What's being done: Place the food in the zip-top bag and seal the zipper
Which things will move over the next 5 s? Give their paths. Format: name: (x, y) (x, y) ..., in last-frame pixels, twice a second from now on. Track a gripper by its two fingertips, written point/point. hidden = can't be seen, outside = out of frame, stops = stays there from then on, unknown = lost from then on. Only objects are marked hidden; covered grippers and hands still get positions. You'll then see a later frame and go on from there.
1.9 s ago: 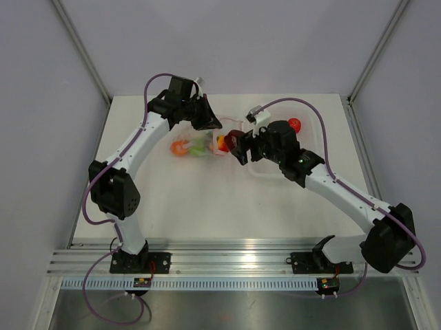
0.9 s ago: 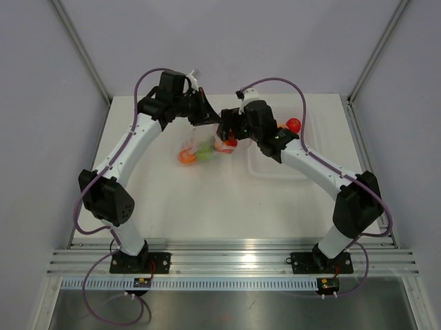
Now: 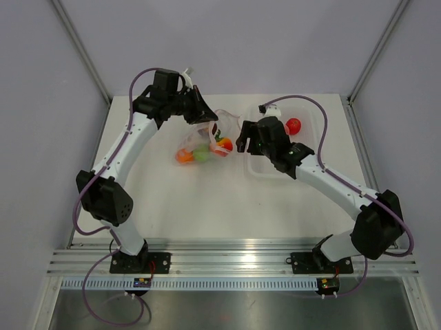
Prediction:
clear zip-top bag with pink zipper: (209, 138) (209, 136) (204, 134) (200, 141) (201, 142) (203, 142) (205, 145) (206, 148) (205, 150) stops
dark red apple: (212, 130) (212, 128) (205, 131) (200, 138) hidden hidden hidden hidden hidden (205, 151) (205, 151)
red-yellow fruit: (223, 146) (218, 144) (196, 141) (186, 147) hidden (194, 153) hidden hidden hidden hidden hidden
green apple: (201, 153) (201, 155) (202, 158) (193, 163) (196, 165) (200, 167) (203, 170) (203, 172) (201, 175) (200, 178) (200, 179)
small orange fruit: (185, 156) (187, 159) (191, 165) (178, 163) (182, 166) (185, 169) (188, 170) (188, 172) (187, 175) (186, 178) (186, 179)
dark purple fruit: hidden hidden (213, 144) (208, 151) hidden (214, 153) (217, 156) (218, 159) (216, 162) (215, 164) (215, 165)
robot's left gripper: (217, 117)/(217, 117) (211, 115)/(211, 115) (194, 101)/(194, 101) (192, 109)/(203, 110) (207, 141)/(216, 149) (213, 144)/(222, 153) (218, 154)/(218, 154) (211, 155)/(211, 155) (208, 161)/(208, 161) stops
robot's right gripper: (237, 142)/(255, 143) (233, 136)/(233, 136) (222, 124)/(222, 124) (217, 143)/(217, 143) (217, 137)/(217, 137) (216, 139)/(216, 139) (215, 138)/(217, 139) (240, 121)/(249, 123) (230, 144)/(238, 133) (222, 139)/(225, 128) (224, 135)/(226, 125)

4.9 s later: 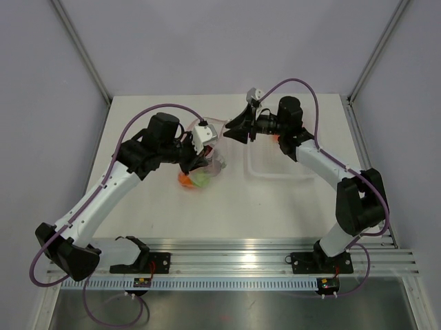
clear zip-top bag with pink zipper: (204, 153) (204, 153) (205, 155) (205, 155) (205, 155) (204, 157) (220, 153) stops
dark red apple: (205, 151) (204, 151) (205, 152) (205, 152) (205, 153) (207, 153) (223, 163) (226, 166) (226, 168) stops
red-yellow fruit: hidden hidden hidden hidden hidden (197, 157) (214, 153) (217, 153) stops
green apple: (200, 179) (200, 179) (198, 180) (198, 180) (198, 180) (198, 179) (213, 172) stops
dark purple fruit: (215, 165) (214, 165) (214, 167) (214, 167) (214, 168) (214, 168) (236, 156) (239, 156) stops
robot's left gripper: (208, 164)/(208, 164) (207, 166)/(207, 166) (207, 167)/(207, 167) (207, 167)/(207, 167) (206, 167)/(206, 168) (204, 116)/(215, 133) (225, 118)/(232, 133) (233, 122)/(236, 137) (239, 126)/(240, 138) (238, 131)/(238, 140) (237, 136)/(238, 139)
robot's right gripper: (224, 134)/(225, 126) (226, 137)/(226, 126) (231, 137)/(231, 124) (231, 139)/(231, 128) (229, 131)/(229, 131) (231, 133)/(231, 133) (235, 129)/(235, 129) (235, 136)/(235, 136) (235, 139)/(235, 139) stops

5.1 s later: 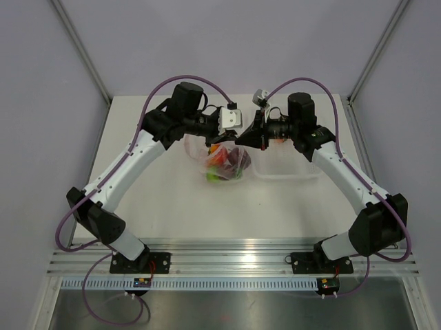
dark red apple: (228, 170) (229, 171) (230, 172) (230, 167) (230, 165) (230, 163) (231, 162) (232, 162) (231, 162) (225, 163) (227, 165)
robot's left gripper: (237, 136)/(237, 138) (234, 138)/(235, 140) (229, 139)/(229, 140) (216, 137)/(216, 138) (204, 143)/(205, 144) (197, 146)/(197, 147) (194, 144)/(194, 145) (196, 146)/(197, 147) (188, 140)/(188, 140) (183, 138)/(187, 143) (166, 131)/(175, 137)
robot's right gripper: (235, 142)/(235, 142) (234, 142)/(234, 142) (235, 137)/(235, 137) (235, 127)/(235, 127) (236, 123)/(236, 123) (237, 121)/(237, 121) (239, 119)/(239, 119) (240, 119)/(240, 119) (238, 119)/(238, 119) stops

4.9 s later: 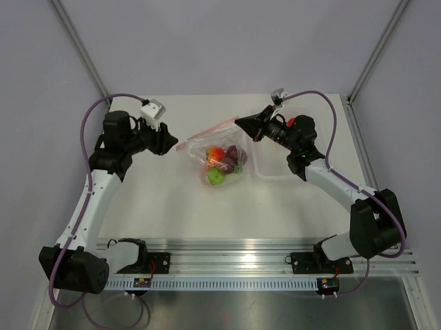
clear zip-top bag with pink zipper: (218, 150) (218, 150) (214, 149) (205, 147) (211, 149) (216, 150) stops
dark red apple: (227, 165) (227, 165) (222, 164) (209, 161) (221, 161) (225, 161) stops
red-yellow fruit: (215, 155) (215, 155) (210, 154) (196, 151) (207, 154) (212, 155) stops
green apple: (215, 176) (215, 176) (210, 175) (196, 171) (206, 174) (210, 175) stops
small orange fruit: (209, 174) (209, 174) (203, 173) (187, 171) (201, 174) (207, 175) (207, 175) (207, 175) (207, 175) (208, 172) (208, 170)
dark purple fruit: (235, 155) (235, 155) (230, 154) (216, 152) (228, 156) (233, 157) stops
robot's left gripper: (171, 135)/(178, 139) (174, 146)/(184, 152) (182, 151)/(183, 152) (173, 139)/(173, 139) (169, 135)/(175, 139) (173, 126)/(185, 138) (179, 134)/(188, 144) (181, 137)/(187, 143) (186, 142)/(186, 142) (184, 142)/(184, 142) (173, 142)/(173, 142)

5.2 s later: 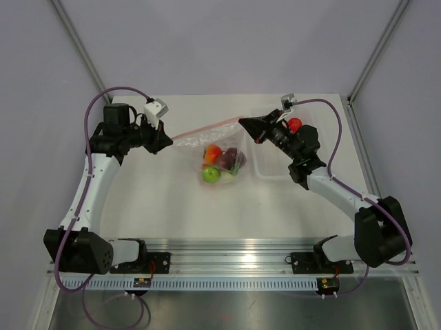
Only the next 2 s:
clear zip-top bag with pink zipper: (216, 148) (205, 135) (192, 126) (195, 159) (196, 164)
dark red apple: (225, 162) (212, 149) (198, 132) (203, 161) (212, 169)
red-yellow fruit: (213, 154) (201, 141) (185, 121) (188, 152) (186, 175)
green apple: (211, 174) (198, 160) (180, 139) (178, 156) (177, 155)
small orange fruit: (209, 169) (198, 161) (177, 129) (170, 140) (170, 140)
dark purple fruit: (235, 157) (223, 145) (203, 122) (202, 136) (203, 140)
robot's left gripper: (171, 141)/(171, 141) (162, 115)/(162, 115) (148, 97)/(167, 107) (144, 104)/(165, 113) (140, 120)/(164, 121)
robot's right gripper: (241, 119)/(241, 119) (232, 99)/(232, 99) (218, 107)/(228, 101) (230, 112)/(246, 106) (269, 123)/(293, 124)

